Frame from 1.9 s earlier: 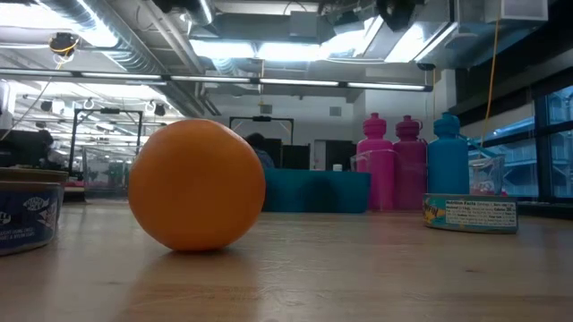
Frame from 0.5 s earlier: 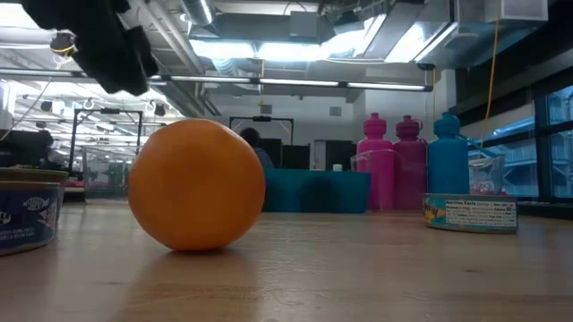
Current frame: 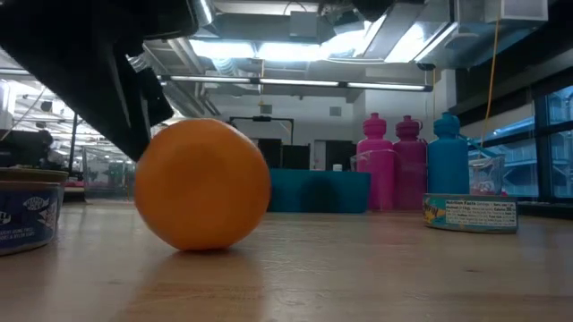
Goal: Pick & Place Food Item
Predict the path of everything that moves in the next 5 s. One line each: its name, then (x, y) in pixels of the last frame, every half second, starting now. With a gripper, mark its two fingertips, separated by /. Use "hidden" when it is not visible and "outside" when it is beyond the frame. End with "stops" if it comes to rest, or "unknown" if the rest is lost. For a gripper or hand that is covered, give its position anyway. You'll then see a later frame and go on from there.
orange: (202, 184) (259, 185) (373, 189) (375, 190) (306, 189) (323, 189) (347, 190) (337, 188) (316, 188) stops
robot's left gripper: (139, 144)/(118, 121) (190, 164)/(178, 150) (198, 144)/(184, 127) (218, 151)/(209, 137) (230, 166)/(225, 158) (241, 185)/(242, 186) (240, 188)/(239, 188) (248, 179)/(247, 178) (256, 174)/(255, 172) stops
robot's right gripper: outside (353, 18)/(342, 46) (377, 28)/(348, 75) (358, 95)/(337, 114) (367, 137)/(342, 136) (332, 126)/(321, 129) (332, 127)/(322, 130) (356, 125)/(333, 132) (344, 157)/(327, 157) (335, 146)/(317, 149) (330, 152)/(312, 154)

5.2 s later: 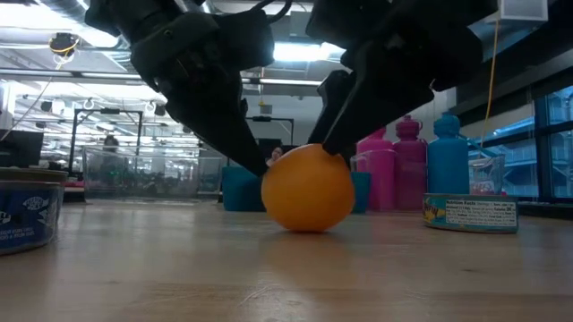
orange: (308, 188) (312, 188) (304, 188) (304, 188) (304, 188) (304, 188) (303, 166) (301, 110) (295, 102) (292, 110) (297, 148)
robot's left gripper: (262, 168)/(261, 165) (260, 169)/(259, 166) (259, 169)/(257, 166) (253, 182)/(250, 179) (249, 184)/(245, 180) (223, 81)/(221, 73) outside outside outside outside outside
robot's right gripper: (326, 149)/(308, 153) (322, 154)/(305, 157) (307, 165)/(294, 167) (306, 181)/(296, 182) (309, 184)/(301, 186) (306, 183)/(304, 188) (311, 163)/(315, 178) (298, 86)/(311, 119) (269, 45)/(284, 74) (288, 93)/(303, 110) (289, 133)/(306, 145)

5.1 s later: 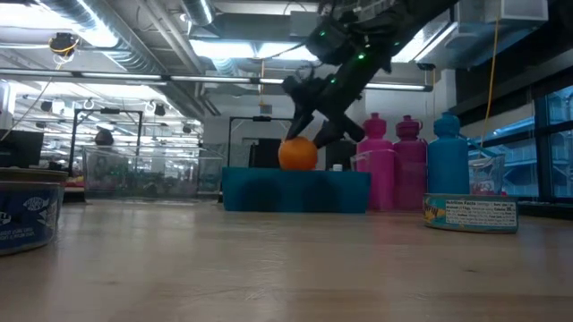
orange: (297, 156) (295, 161) (298, 168) (300, 184) stops
robot's right gripper: (289, 141)/(306, 151) (283, 149)/(301, 156) (285, 152)/(303, 158) (280, 150)/(305, 160) (280, 131)/(301, 143) (333, 82)/(344, 92) (436, 41)/(446, 51) (501, 65)/(523, 74) (512, 146)/(544, 154) (470, 168)/(497, 177) (478, 184)/(496, 190)

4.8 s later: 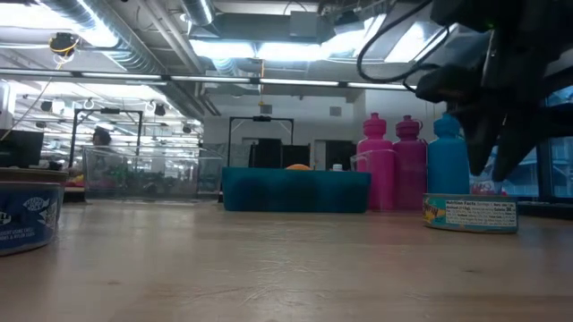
teal food can: (470, 213) (470, 213) (469, 213) (462, 213) (438, 189) (398, 105) (358, 10) (353, 0) (353, 0) (340, 0) hidden
robot's right gripper: (476, 176)/(496, 181) (486, 197)/(504, 202) (492, 204)/(503, 207) (494, 205)/(495, 205) (471, 188)/(471, 188) (436, 140)/(436, 140) (383, 15)/(383, 15) outside outside outside outside

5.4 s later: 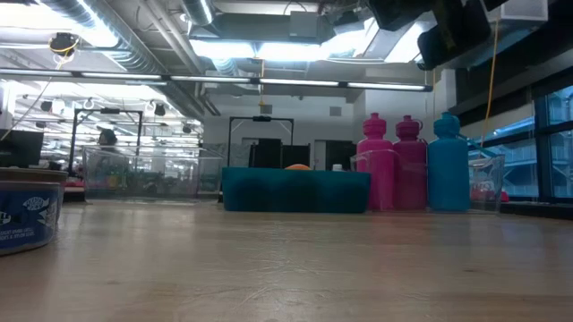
teal food can: hidden hidden hidden (209, 53) (196, 92) (185, 135) (182, 159) (181, 169) (182, 172) (183, 174) (180, 179)
robot's left gripper: outside outside outside outside (189, 84)/(192, 86) (195, 124)/(196, 128) (188, 143)/(190, 147) (187, 153)/(189, 157) (188, 158)/(190, 162) stops

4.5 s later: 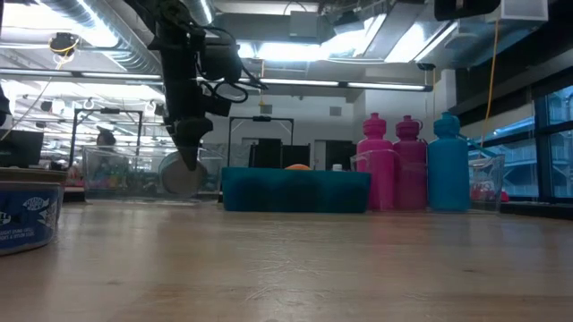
teal food can: (183, 174) (180, 179) (173, 179) (173, 179) (173, 179) (166, 182) (159, 193) stops
robot's left gripper: (187, 160)/(190, 163) (186, 162)/(191, 166) (177, 164)/(181, 167) (179, 164)/(182, 166) (181, 161)/(187, 163) (166, 145)/(169, 149) (174, 137)/(176, 138) (157, 34)/(154, 29) outside outside (65, 86)/(54, 82)

